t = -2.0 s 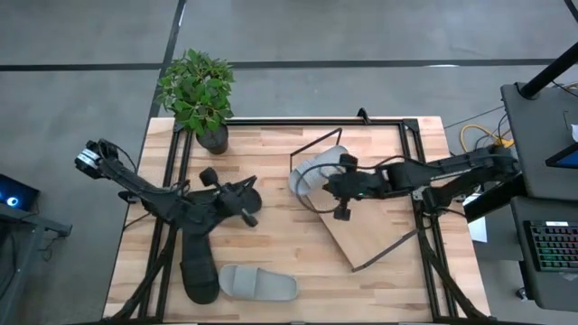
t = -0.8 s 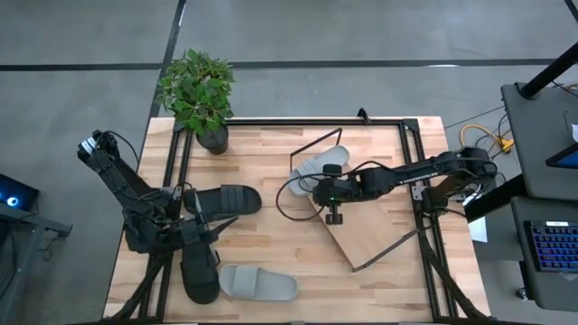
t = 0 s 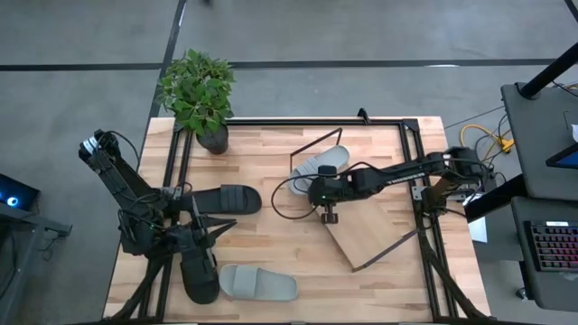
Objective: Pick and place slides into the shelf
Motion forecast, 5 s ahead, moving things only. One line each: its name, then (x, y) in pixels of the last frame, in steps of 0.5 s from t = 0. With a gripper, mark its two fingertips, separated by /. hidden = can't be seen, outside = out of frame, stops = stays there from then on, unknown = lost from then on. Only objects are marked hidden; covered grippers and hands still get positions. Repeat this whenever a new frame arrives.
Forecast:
robot's right gripper: (315, 198)/(315, 198) (314, 195)/(314, 195) (312, 190)/(312, 190) (309, 190)/(309, 190) (308, 197)/(308, 197) (304, 198)/(304, 198) (303, 200)/(303, 200) (299, 202)/(299, 202) (293, 210)/(293, 210) (289, 205)/(289, 205) (288, 204)/(288, 204)

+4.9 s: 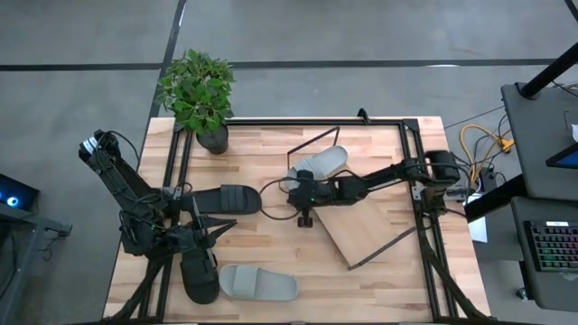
robot's left gripper: (236, 221)/(236, 221) (236, 221)/(237, 222) (236, 221)/(237, 222) (236, 221)/(237, 222) (237, 221)/(237, 222) (237, 221)/(237, 222) (237, 223)/(237, 223) (238, 223)/(238, 223) (241, 229)/(241, 230) (246, 246)/(248, 258) (245, 255)/(247, 269)
robot's right gripper: (287, 202)/(287, 202) (290, 222)/(290, 222) (295, 225)/(295, 225) (292, 220)/(292, 220) (287, 215)/(287, 215) (285, 224)/(285, 223) (316, 213)/(316, 213) (343, 206)/(343, 206) stops

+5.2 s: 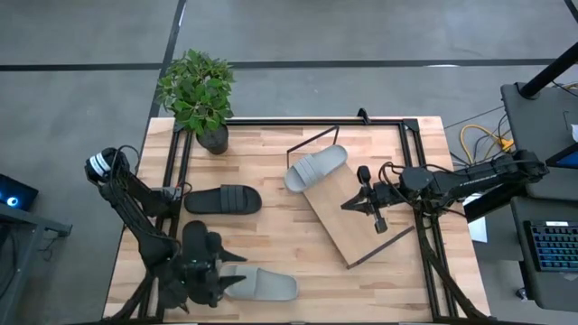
grey slide sandal: (258, 283) (258, 283) (258, 283) (258, 283) (260, 284) (263, 284) (265, 284) (266, 277) (272, 261) (280, 250) (287, 233)
robot's left gripper: (246, 263)/(245, 278) (232, 267)/(235, 279) (231, 274)/(238, 280) (233, 277)/(241, 283) (239, 275)/(246, 281) (246, 277)/(249, 282) (249, 282)/(249, 282) (251, 274)/(251, 274) (254, 262)/(254, 262) (262, 253)/(262, 253) (270, 237)/(270, 237)
robot's right gripper: (341, 207)/(341, 207) (341, 207)/(341, 207) (341, 207)/(341, 207) (341, 207)/(341, 207) (341, 207)/(341, 207) (341, 208)/(341, 208) (341, 207)/(341, 207) (340, 205)/(340, 205) (340, 205)/(340, 205) (339, 194)/(339, 194) (340, 196)/(340, 195)

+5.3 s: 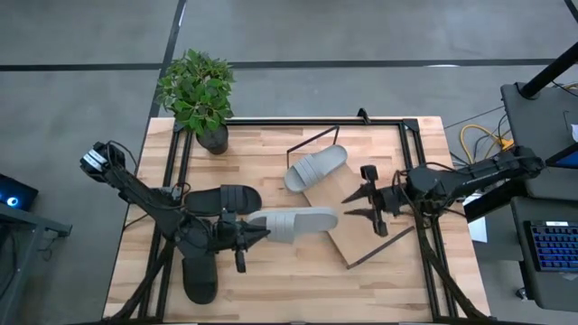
grey slide sandal: (292, 223) (291, 221) (290, 220) (290, 222) (291, 227) (291, 225) (291, 223) (292, 221) (293, 225) (293, 224) (305, 222)
robot's left gripper: (270, 230)/(270, 230) (270, 223)/(270, 223) (270, 224)/(270, 224) (271, 226)/(271, 226) (271, 230)/(271, 230) (271, 228)/(271, 228) (272, 224)/(272, 224) (272, 224)/(272, 224) (273, 223)/(273, 223) (272, 217)/(275, 229) (267, 208)/(270, 224)
robot's right gripper: (343, 212)/(341, 203) (321, 223)/(320, 215) (297, 223)/(295, 218) (293, 219)/(291, 214) (299, 216)/(297, 212) (299, 218)/(297, 214) (297, 218)/(294, 213) (294, 219)/(291, 214) (293, 220)/(293, 220) (294, 216)/(294, 216) (297, 213)/(297, 213)

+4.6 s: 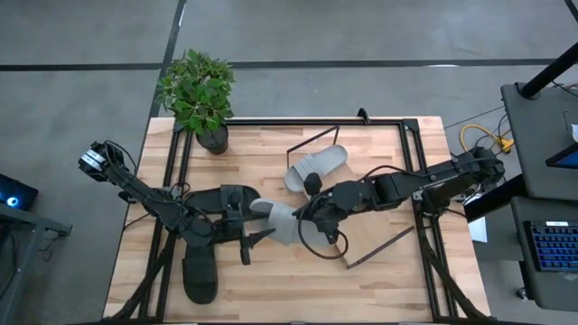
grey slide sandal: (294, 224) (308, 222) (320, 217) (329, 208) (337, 199) (340, 194) (336, 195) (335, 195) (332, 196) stops
robot's left gripper: (272, 216)/(275, 229) (264, 206)/(268, 221) stops
robot's right gripper: (294, 214)/(294, 214) (298, 212)/(298, 212) (316, 211)/(316, 211) (326, 197)/(326, 197) (331, 188)/(331, 188) (329, 180)/(329, 180) (324, 182)/(324, 182) (325, 185)/(325, 185) (323, 187)/(323, 187) stops

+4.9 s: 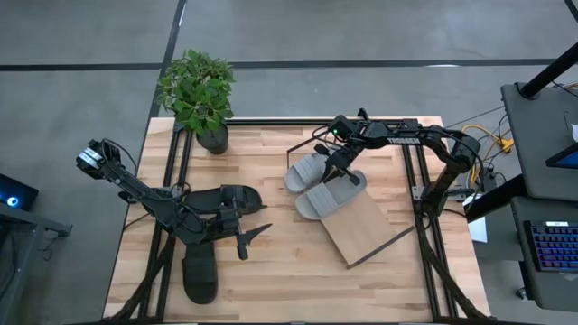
robot's right gripper: (320, 184)/(320, 184) (320, 182)/(318, 179) (322, 181)/(317, 175) (327, 177)/(324, 173) (333, 197)/(333, 197) (332, 220)/(332, 220) (331, 219)/(331, 219) (334, 222)/(334, 222) (332, 221)/(332, 221) (328, 217)/(328, 217) (323, 211)/(323, 211)

